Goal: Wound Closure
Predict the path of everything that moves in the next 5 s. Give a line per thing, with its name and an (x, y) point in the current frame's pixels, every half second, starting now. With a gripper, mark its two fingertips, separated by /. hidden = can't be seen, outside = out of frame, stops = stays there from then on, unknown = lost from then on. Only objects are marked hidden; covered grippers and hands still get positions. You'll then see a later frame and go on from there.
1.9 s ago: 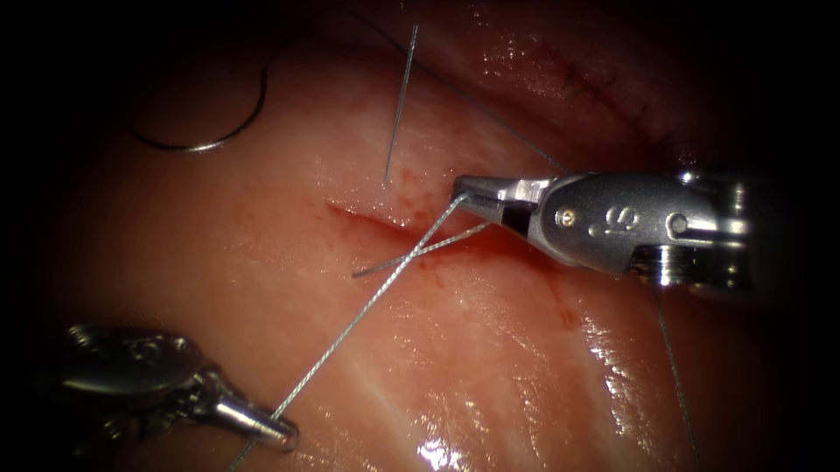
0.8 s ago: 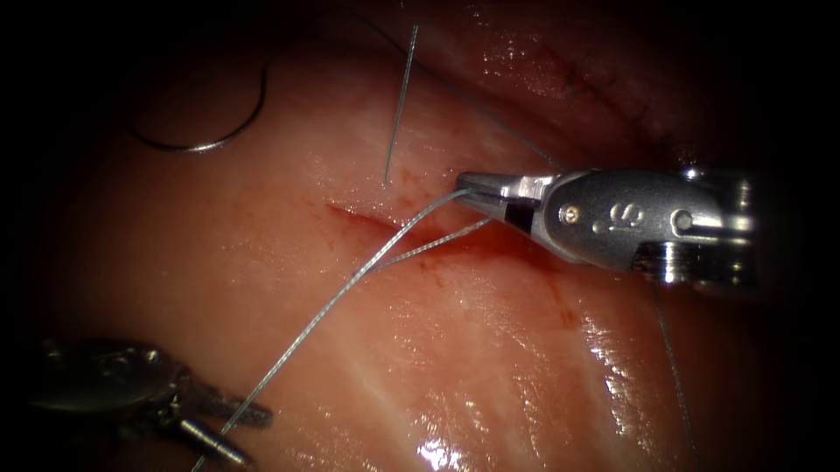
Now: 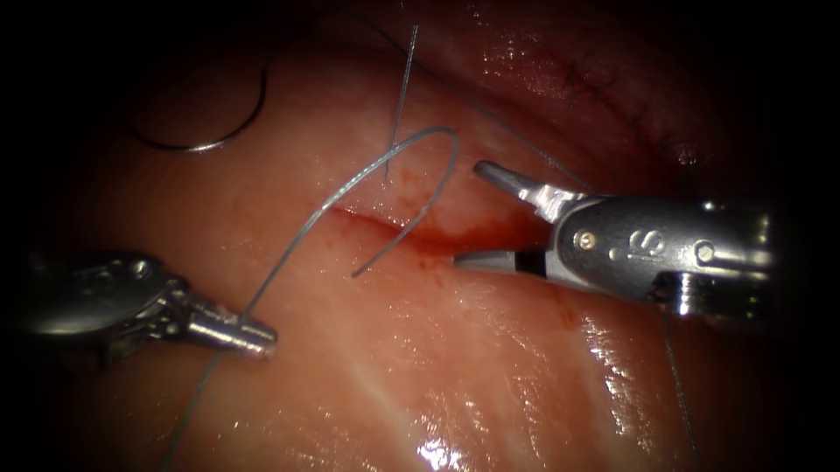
blue-grey suture thread: (373, 168) (381, 169) (388, 170) (388, 181) (387, 191) (381, 200) (372, 208) (370, 216) (365, 226) (354, 240) (358, 236)
left gripper: (277, 337)/(272, 351) (276, 271)/(271, 287) (274, 206)/(270, 223) (314, 209)/(311, 224) (353, 212)/(352, 226) (360, 245)/(359, 258) (327, 273)/(325, 286) (307, 227)/(305, 241) (306, 179)/(303, 193) (332, 127)/(327, 141) (348, 142)/(343, 155)
right gripper: (476, 167)/(455, 261) (429, 135)/(417, 188) (381, 104)/(379, 115) (364, 109)/(362, 122) (347, 115)/(344, 129) (338, 105)/(326, 151) (337, 96)/(314, 186) (334, 119)/(312, 206) (326, 142)/(306, 228) (313, 167)/(295, 253) (315, 158)/(294, 247)

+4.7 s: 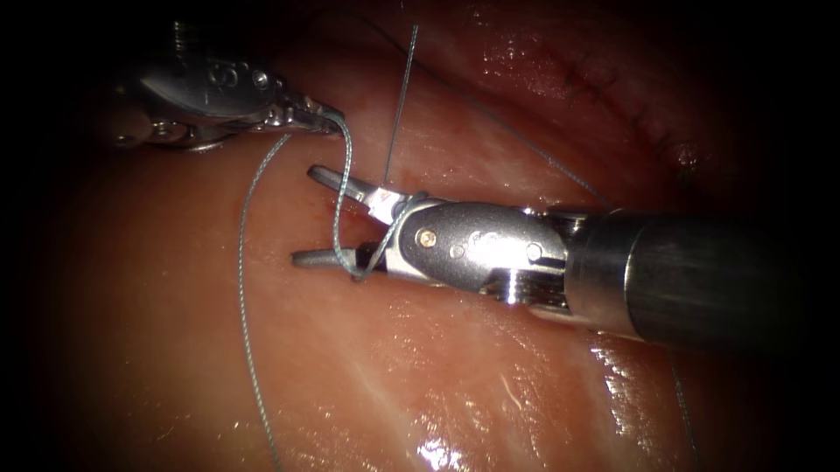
blue-grey suture thread: (352, 243) (363, 232) (377, 223) (387, 220) (395, 220) (393, 217) (391, 214) (385, 209) (382, 207) (384, 215) (376, 222)
left gripper: (343, 117)/(337, 130) (351, 160)/(348, 172) (357, 199)/(354, 210) (361, 222)/(357, 232) (369, 209)/(366, 222) (385, 178)/(382, 190) (396, 145)/(392, 156) (386, 138)/(382, 148) (378, 143)/(374, 154) (360, 129)/(356, 138) (340, 90)/(335, 99)
right gripper: (310, 170)/(291, 258) (319, 150)/(296, 240) (335, 133)/(304, 222) (360, 126)/(313, 201) (398, 117)/(342, 179) (423, 93)/(364, 142) (436, 72)/(376, 113) (409, 71)/(356, 107) (379, 86)/(350, 105) (370, 109)/(356, 119) (359, 145)/(347, 152)

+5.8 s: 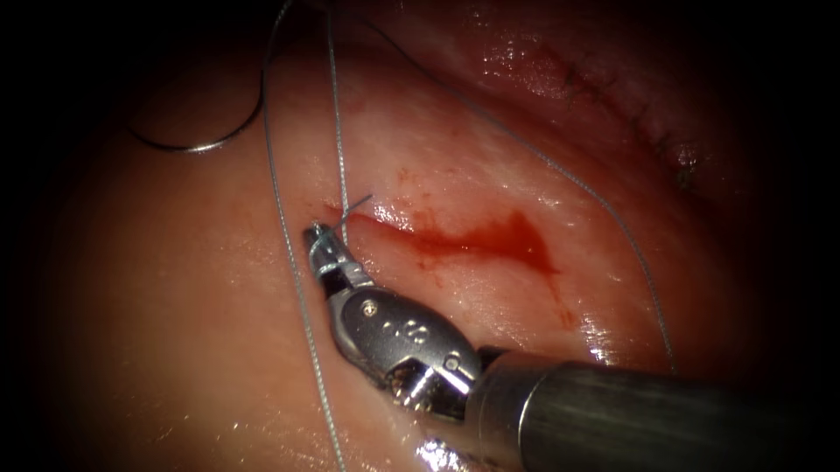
blue-grey suture thread: (344, 216) (346, 210) (369, 218) stops
left gripper: (328, 1)/(323, 9) outside outside outside outside outside outside outside outside (285, 75)/(280, 87) (286, 150)/(283, 165)
right gripper: (320, 226)/(307, 232) (341, 214)/(328, 223) (311, 286)/(301, 295) (312, 289)/(301, 298) (310, 292)/(298, 301) (297, 299)/(285, 307) (298, 303)/(257, 340) (350, 340)/(290, 405) (427, 344)/(388, 395) (394, 230)/(385, 243) (319, 133)/(312, 143)

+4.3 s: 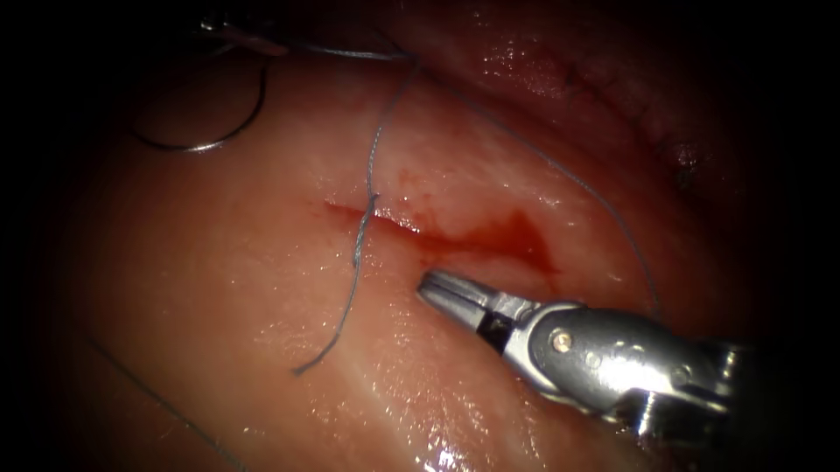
blue-grey suture thread: (367, 215) (366, 217) (368, 215) (368, 215) (371, 223) (371, 239) (369, 249) (365, 254) (362, 253) (363, 244) (369, 237)
left gripper: (289, 43)/(283, 54) (279, 122)/(276, 137) (313, 186)/(310, 201) (342, 200)/(338, 215) (357, 206)/(353, 219) (361, 215)/(357, 228) (353, 237)/(348, 250) (335, 258)/(331, 271) (304, 297)/(301, 311) (255, 362)/(252, 376) (207, 422)/(203, 435)
right gripper: (429, 274)/(420, 288) (341, 165)/(334, 175) (307, 105)/(301, 117) (282, 130)/(279, 149) (290, 193)/(311, 241) (303, 214)/(358, 291) (285, 309)/(346, 376) (296, 337)/(327, 368) (322, 319)/(333, 329) (358, 248)/(369, 259) (381, 203)/(391, 216)

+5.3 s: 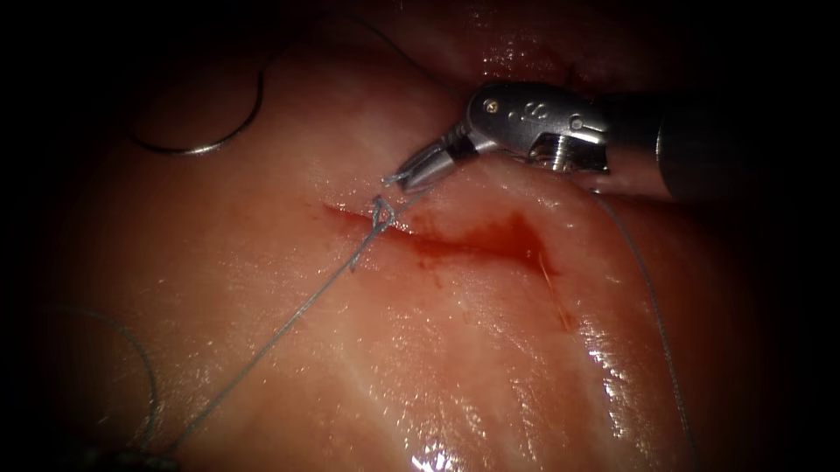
blue-grey suture thread: (373, 233) (367, 227) (366, 227) (365, 226) (381, 220) (373, 222) (358, 229) (358, 238) (356, 238) (380, 220) (395, 211)
left gripper: (178, 458)/(173, 470) outside outside outside outside outside outside (147, 359)/(151, 384) (160, 284)/(165, 308) (232, 160)/(238, 181) (317, 123)/(322, 141)
right gripper: (395, 176)/(404, 190) (391, 140)/(398, 154) (387, 129)/(393, 142) (391, 128)/(397, 142) (415, 115)/(420, 128) (409, 94)/(418, 123) (414, 46)/(429, 106) (503, 27)/(505, 74) (423, 57)/(406, 120) (321, 131)/(298, 208) (323, 170)/(304, 244)

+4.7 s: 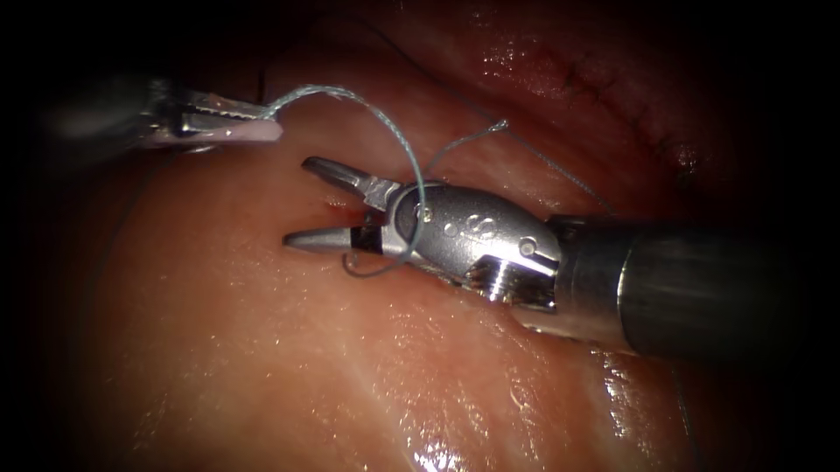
blue-grey suture thread: (396, 210) (395, 212) (393, 216) (390, 222) (402, 218) (407, 217) (409, 218) (408, 222) (407, 226) (407, 230) (407, 234)
left gripper: (273, 111)/(281, 131) (346, 130)/(350, 147) (394, 153)/(395, 168) (403, 180)/(403, 196) (425, 199)/(425, 214) (430, 206)/(429, 220) (429, 213)/(426, 227) (417, 220)/(414, 234) (406, 227)/(403, 241) (398, 248)/(395, 264) (390, 269)/(388, 286)
right gripper: (304, 163)/(285, 241) (336, 175)/(316, 245) (379, 172)/(355, 230) (441, 147)/(406, 184) (516, 147)/(465, 174) (501, 150)/(456, 179) (488, 154)/(447, 188) (478, 160)/(438, 202) (469, 165)/(429, 216) (480, 168)/(432, 219) (492, 172)/(435, 222)

